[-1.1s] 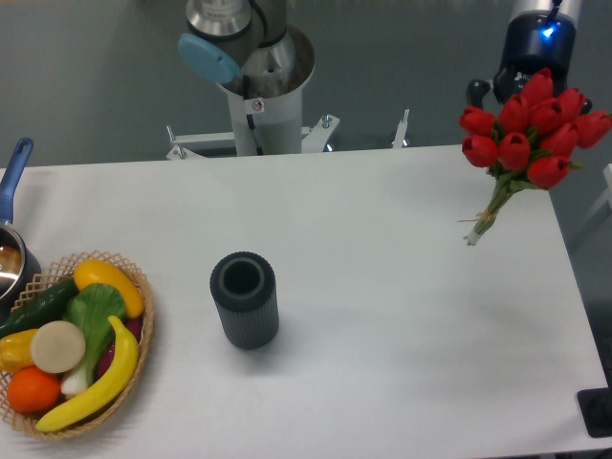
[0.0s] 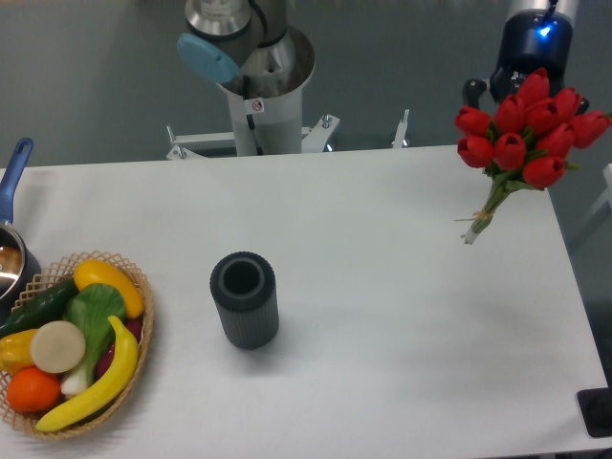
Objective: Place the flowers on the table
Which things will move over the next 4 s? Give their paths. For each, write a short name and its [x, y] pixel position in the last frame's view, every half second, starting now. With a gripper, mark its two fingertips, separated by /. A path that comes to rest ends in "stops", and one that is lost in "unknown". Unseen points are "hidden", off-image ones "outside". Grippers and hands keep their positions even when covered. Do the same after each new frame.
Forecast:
red tulip bouquet: [524, 143] [507, 169] [473, 227] [448, 265] [429, 290] [413, 316] stops
gripper: [527, 179]/[489, 171] [515, 191]/[478, 186] [488, 239]/[454, 234] [475, 259]/[445, 252] [462, 273]/[434, 264] [456, 285]/[430, 275] [479, 282]/[428, 263] [519, 214]/[467, 191] [544, 147]/[493, 119]

